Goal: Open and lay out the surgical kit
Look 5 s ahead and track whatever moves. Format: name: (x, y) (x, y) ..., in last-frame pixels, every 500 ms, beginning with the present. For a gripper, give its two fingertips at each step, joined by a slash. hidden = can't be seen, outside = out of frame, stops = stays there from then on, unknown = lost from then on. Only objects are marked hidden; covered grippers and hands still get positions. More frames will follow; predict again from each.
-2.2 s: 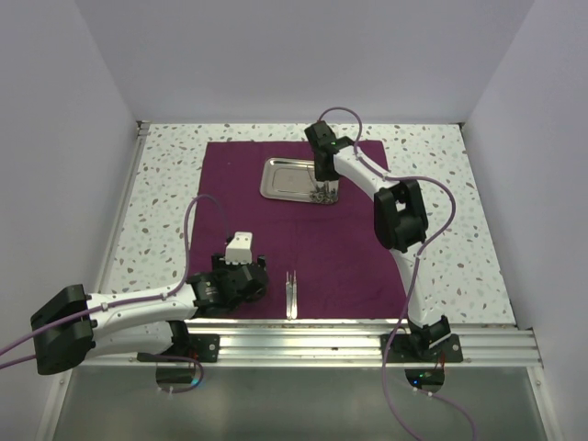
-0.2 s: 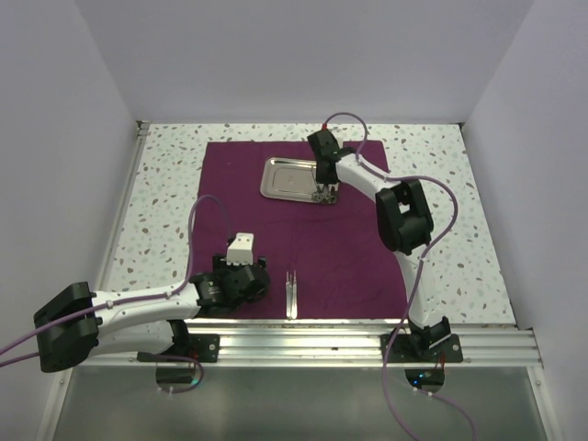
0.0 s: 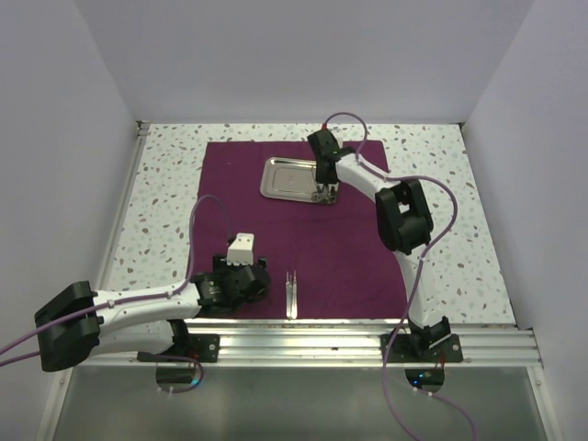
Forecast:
steel surgical scissors: (325, 186) (334, 191) (349, 229) (358, 278) (362, 281) stops
robot's left gripper: (232, 275)/(260, 277) (231, 275)/(259, 277) (231, 275)/(259, 277) (231, 275)/(259, 277) (231, 275)/(259, 276) (238, 263)/(267, 265) (233, 268)/(261, 270) stops
robot's right gripper: (328, 180)/(328, 180) (331, 166)/(331, 166) (348, 225)/(348, 225) (354, 270)/(354, 270) (349, 268)/(380, 273) (306, 214)/(336, 215) (295, 174)/(319, 175) (309, 178)/(333, 178) (318, 178)/(338, 178) (329, 181)/(329, 181) (332, 182)/(332, 182)

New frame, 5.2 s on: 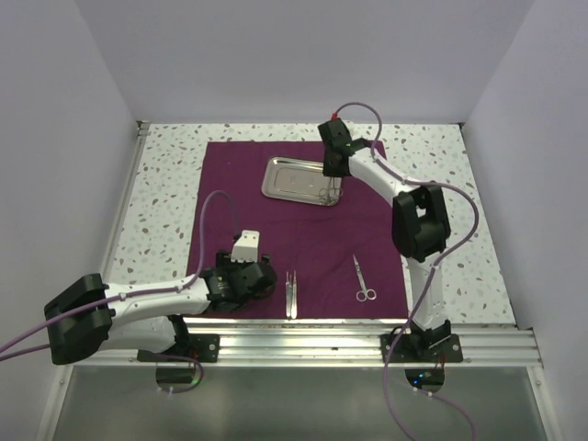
ring-handled steel forceps: (333, 186) (349, 212) (363, 257) (372, 284) stops
robot's right gripper: (334, 173)/(334, 173) (357, 223)/(357, 223) (350, 267)/(372, 269) (318, 209)/(348, 212) (314, 184)/(339, 186) (316, 186)/(338, 188) (321, 178)/(343, 179) (311, 180)/(332, 181) (311, 184)/(329, 185) (323, 187)/(324, 187) (323, 184)/(323, 184)

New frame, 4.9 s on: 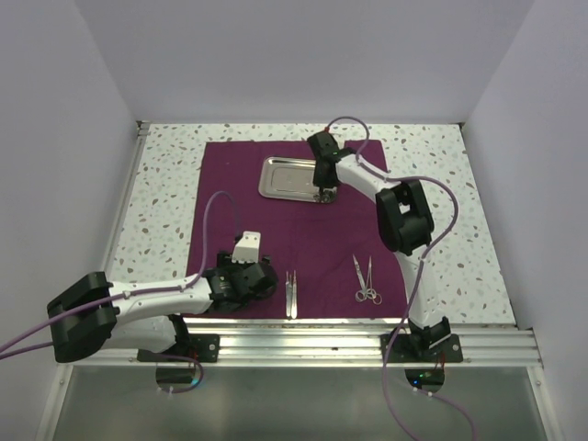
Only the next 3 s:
slim ring-handled steel clamp: (323, 190) (322, 188) (348, 230) (363, 278) (366, 289) stops
robot's left gripper: (231, 273)/(259, 275) (231, 273)/(259, 275) (231, 273)/(259, 275) (234, 269)/(262, 270) (239, 249)/(269, 250) (224, 232)/(255, 232) (220, 232)/(251, 232)
robot's right gripper: (323, 185)/(323, 185) (322, 176)/(322, 176) (352, 220)/(352, 220) (364, 281)/(364, 281) (347, 269)/(375, 272) (369, 244)/(393, 238) (365, 242)/(389, 236)

